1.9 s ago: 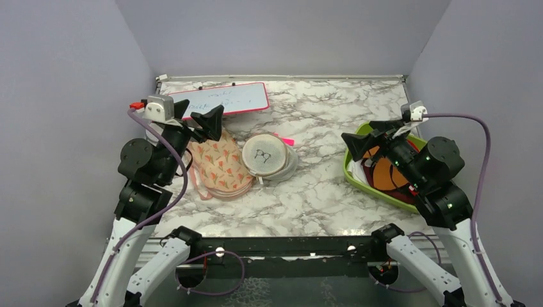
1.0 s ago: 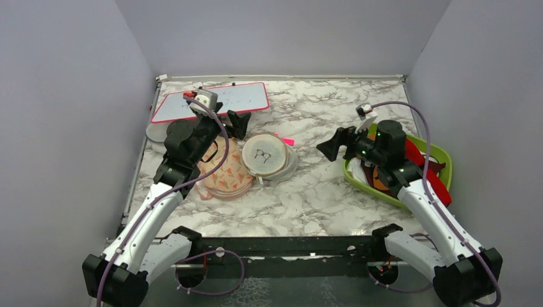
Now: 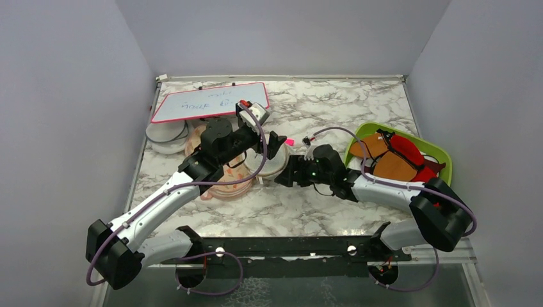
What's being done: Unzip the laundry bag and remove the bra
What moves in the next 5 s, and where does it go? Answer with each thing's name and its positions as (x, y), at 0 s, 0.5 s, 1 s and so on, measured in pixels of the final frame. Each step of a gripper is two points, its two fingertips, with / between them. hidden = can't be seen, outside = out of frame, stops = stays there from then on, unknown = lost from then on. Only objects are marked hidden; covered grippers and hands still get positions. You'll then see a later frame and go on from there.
white mesh laundry bag: (269, 158) (269, 158) (272, 157) (288, 154) (293, 153) (293, 153) (294, 153) (298, 158) (297, 155) (294, 151) (294, 150)
robot's left gripper: (264, 116)/(286, 136) (266, 119)/(288, 140) (269, 122)/(290, 143) (278, 130)/(297, 152) (286, 164)/(291, 184) (282, 163)/(284, 173) (282, 165)/(283, 167) (285, 159)/(286, 161) (281, 150)/(282, 152) stops
robot's right gripper: (275, 180)/(289, 178) (274, 177)/(283, 178) (280, 173)/(282, 174) (306, 161)/(307, 161) (309, 169)/(310, 169) (309, 168)/(309, 168) (308, 168)/(309, 168) (308, 162)/(319, 158) (301, 159)/(312, 146) (280, 178)/(285, 160) (280, 160)/(284, 147)

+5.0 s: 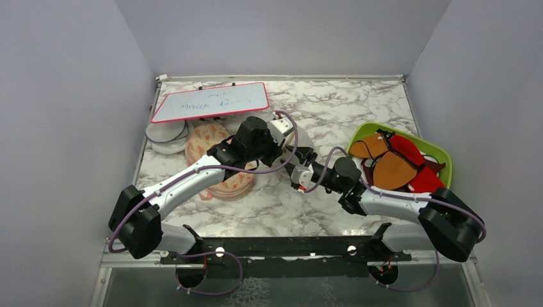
robot's left gripper: (281, 151)/(282, 152) (281, 152)/(282, 153) (281, 152)/(282, 153) (282, 152)/(283, 153) (282, 152)/(283, 154) (281, 152)/(282, 153) (282, 151)/(283, 153) (282, 152)/(283, 153) (283, 152)/(284, 153) (283, 152)/(284, 153) (276, 167)/(277, 169)
robot's right gripper: (280, 160)/(284, 147) (280, 154)/(285, 143) (283, 151)/(287, 142) (285, 150)/(289, 143) (283, 154)/(287, 146) (280, 154)/(284, 146) (283, 151)/(286, 145) (285, 149)/(288, 144) (286, 148)/(287, 146) (289, 145)/(289, 144) (293, 152)/(294, 151)

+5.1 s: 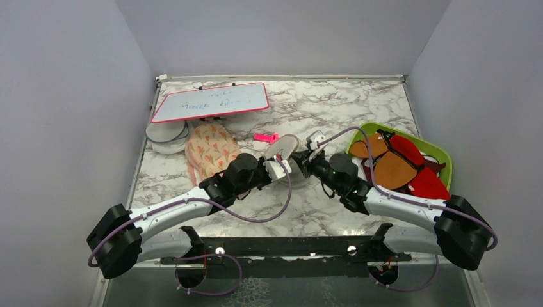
white mesh laundry bag: (287, 160) (286, 162) (286, 165) (287, 167) (289, 168) (288, 170) (287, 173) stops
robot's left gripper: (276, 167)/(276, 169) (276, 157)/(284, 173) (280, 159)/(283, 164) (279, 159)/(280, 160) (279, 158)/(280, 159) (276, 155)/(283, 166) (274, 151)/(284, 166) (275, 147)/(286, 163) (279, 158)/(280, 159) stops
robot's right gripper: (291, 154)/(292, 153) (285, 157)/(285, 156) (284, 158)/(285, 158) (286, 157)/(287, 156) (302, 142)/(303, 141) (294, 148)/(295, 147) (286, 157)/(287, 156) (287, 157)/(287, 156) (287, 156)/(287, 155) (297, 146)/(298, 145) (303, 148)/(304, 147)

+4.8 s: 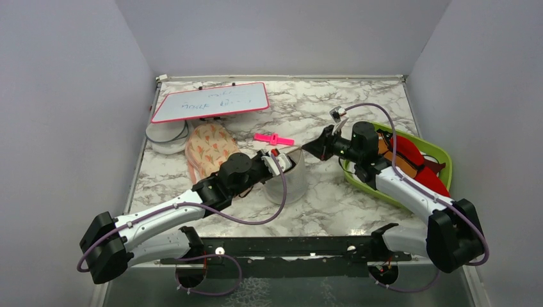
robot's right gripper: (304, 145)/(304, 145) (298, 151)/(298, 151) (282, 162)/(282, 162) (295, 148)/(296, 148) (304, 149)/(304, 149) (288, 158)/(288, 157) (285, 158)/(285, 157) (301, 145)/(301, 145) (300, 150)/(300, 150) (286, 158)/(287, 158) (292, 152)/(292, 151)

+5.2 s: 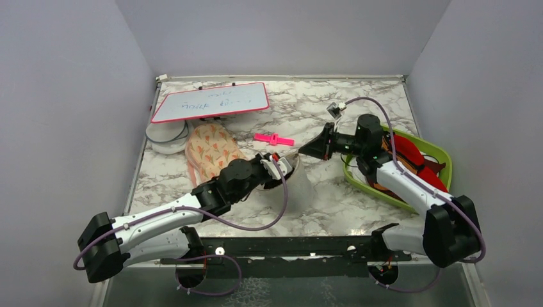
white mesh laundry bag: (287, 181) (293, 182) (286, 174) (288, 173) (293, 174) (294, 170) (286, 171) (274, 173) (267, 176) (264, 180) (263, 183)
black bra: (283, 178) (294, 181) (285, 177) (287, 174) (294, 170) (294, 169) (294, 170) (289, 171) (286, 171) (283, 171) (278, 174)
robot's left gripper: (274, 154)/(276, 155) (273, 156)/(274, 158) (270, 145)/(271, 147) (271, 147)/(272, 148) (268, 146)/(269, 148) (268, 148)/(269, 149) (265, 156)/(267, 157) (247, 165)/(249, 165) (224, 167)/(244, 165) (214, 164)/(242, 161) (219, 165)/(246, 163)
robot's right gripper: (299, 149)/(300, 149) (297, 155)/(297, 155) (302, 149)/(309, 142) (289, 188)/(295, 181) (307, 176)/(320, 170) (291, 168)/(301, 161) (290, 168)/(302, 160) (285, 178)/(294, 169) (277, 168)/(292, 163) (280, 165)/(287, 163) (278, 163)/(279, 163)

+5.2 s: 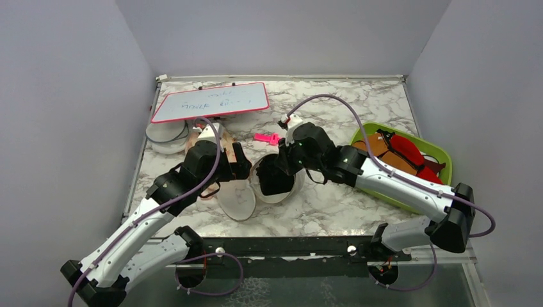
black bra: (276, 176) (280, 178) (283, 180) (283, 180) (283, 178) (281, 165) (313, 143) (351, 127) (373, 146) (377, 147) (381, 150)
robot's left gripper: (224, 165)/(251, 164) (245, 181)/(262, 182) (250, 185)/(262, 185) (252, 184)/(263, 184) (252, 185)/(263, 185) (252, 186)/(263, 186) (252, 185)/(263, 185) (252, 182)/(263, 182) (250, 184)/(262, 184) stops
robot's right gripper: (275, 163)/(276, 162) (285, 174)/(291, 170) (269, 181)/(278, 175) (270, 179)/(275, 176) (272, 173)/(272, 172) (268, 140)/(268, 139) (320, 77)/(321, 76) (371, 77)/(372, 77) (419, 107)/(420, 107) (419, 173)/(420, 174) (430, 148)/(439, 168)

